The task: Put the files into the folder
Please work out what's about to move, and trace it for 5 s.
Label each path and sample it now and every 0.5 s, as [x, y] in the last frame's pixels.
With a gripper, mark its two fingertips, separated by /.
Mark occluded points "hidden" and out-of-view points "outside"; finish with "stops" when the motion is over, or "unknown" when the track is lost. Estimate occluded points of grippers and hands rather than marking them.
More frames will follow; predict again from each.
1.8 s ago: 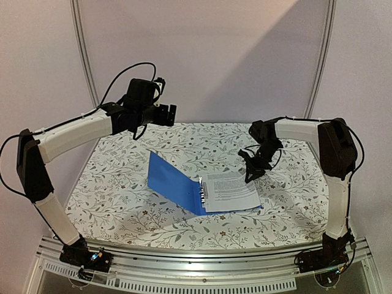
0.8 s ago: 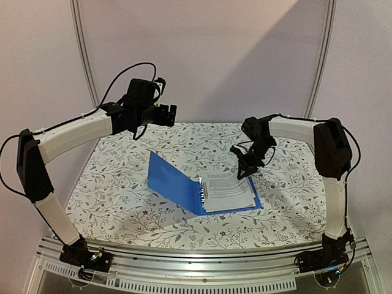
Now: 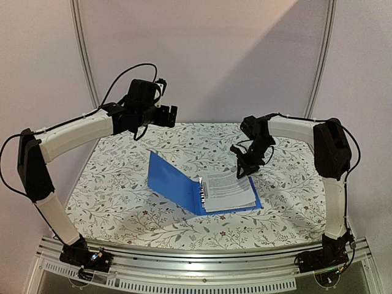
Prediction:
robot's left gripper: [152, 109]/[176, 114] [153, 110]/[177, 115] [199, 129]/[222, 151] [206, 166]/[220, 193] [201, 166]/[215, 191] [196, 164]/[211, 188] [198, 165]/[213, 190] [222, 188]/[227, 215] [230, 193]/[231, 219] [229, 188]/[232, 213] [227, 186]/[231, 210]
robot's right gripper: [238, 178]/[241, 177] [240, 179]/[252, 175] [231, 160]/[244, 156] [216, 162]/[226, 161] [215, 167]/[223, 166] [214, 176]/[222, 175] [215, 176]/[224, 175] [226, 163]/[235, 163] [220, 166]/[228, 168] [218, 170]/[225, 171] [218, 172]/[225, 172]

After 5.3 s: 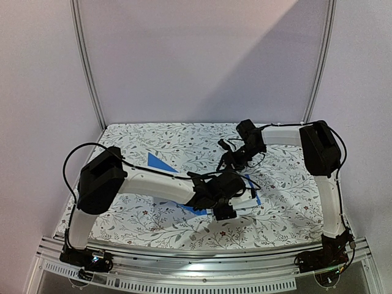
robot's left gripper: [227, 186]/[231, 211] [235, 167]/[243, 195] [187, 132]/[209, 137] [193, 157]/[213, 157] [194, 167]/[213, 167] [196, 170]/[214, 170] [195, 175]/[212, 175] [197, 176]/[213, 176] [199, 176]/[214, 176] [199, 172]/[214, 171] [194, 174]/[211, 175]
robot's right gripper: [218, 172]/[225, 172] [226, 159]/[236, 160] [233, 156]/[241, 159] [229, 168]/[232, 169] [230, 173]/[232, 173] [230, 175]/[233, 176] [230, 177]/[232, 178] [231, 185]/[233, 186] stops

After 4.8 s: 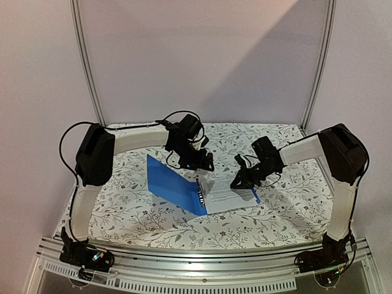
robot's left gripper: [197, 169]/[213, 170] [196, 179]/[212, 180] [199, 181]/[213, 181] [203, 180]/[215, 179] [207, 181]/[220, 181] [173, 126]/[196, 129] [149, 147]/[165, 146] [172, 145]/[185, 143] [191, 167]/[200, 166] [195, 178]/[201, 177] [195, 180]/[201, 179]
robot's right gripper: [231, 187]/[233, 187] [231, 187]/[233, 188] [231, 187]/[233, 188] [231, 187]/[233, 188] [230, 187]/[233, 187] [223, 176]/[228, 178] [199, 171]/[207, 173] [199, 190]/[205, 192] [211, 200]/[219, 202] [208, 189]/[214, 192] [201, 189]/[206, 193]

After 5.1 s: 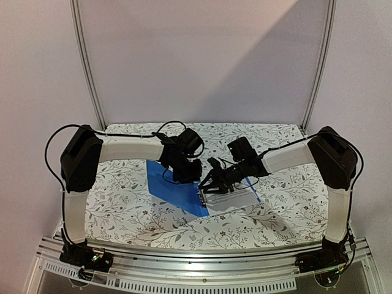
robot's left gripper: [194, 182]/[200, 180] [194, 182]/[199, 181] [194, 182]/[199, 181] [195, 184]/[200, 183] [194, 188]/[198, 188] [195, 191]/[198, 190] [198, 189]/[199, 189] stops
robot's right gripper: [199, 188]/[204, 192] [199, 191]/[201, 194] [198, 191]/[200, 194] [198, 192]/[200, 194] [198, 193]/[200, 195] [199, 193]/[200, 195] [199, 194]/[200, 196] [199, 195]/[200, 196] [199, 199]/[200, 200] [196, 194]/[199, 198] [197, 192]/[200, 197]

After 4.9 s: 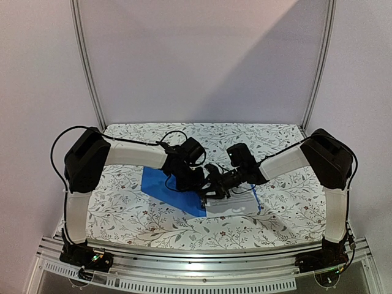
robot's right gripper: [196, 192]/[200, 197] [200, 192]/[204, 196] [202, 196]/[205, 199] [202, 195]/[204, 198] [201, 196]/[203, 198] [204, 201]/[204, 202] [210, 210]/[210, 210] [208, 209]/[210, 210] [204, 198]/[207, 202] [200, 192]/[203, 196] [200, 196]/[202, 198]

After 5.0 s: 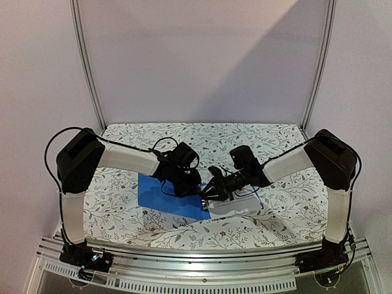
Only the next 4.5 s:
robot's left gripper: [199, 192]/[199, 192] [199, 192]/[199, 192] [199, 192]/[199, 192] [199, 192]/[199, 192] [199, 192]/[199, 192] [199, 192]/[199, 192] [191, 187]/[206, 180] [176, 129]/[202, 125] [102, 137]/[129, 132] [123, 188]/[141, 181]
robot's right gripper: [200, 196]/[202, 198] [200, 198]/[201, 199] [204, 206]/[204, 206] [206, 211]/[207, 211] [207, 212]/[208, 212] [205, 211]/[206, 213] [205, 208]/[209, 211] [215, 184]/[219, 187] [247, 171]/[261, 172] [244, 183]/[256, 188]

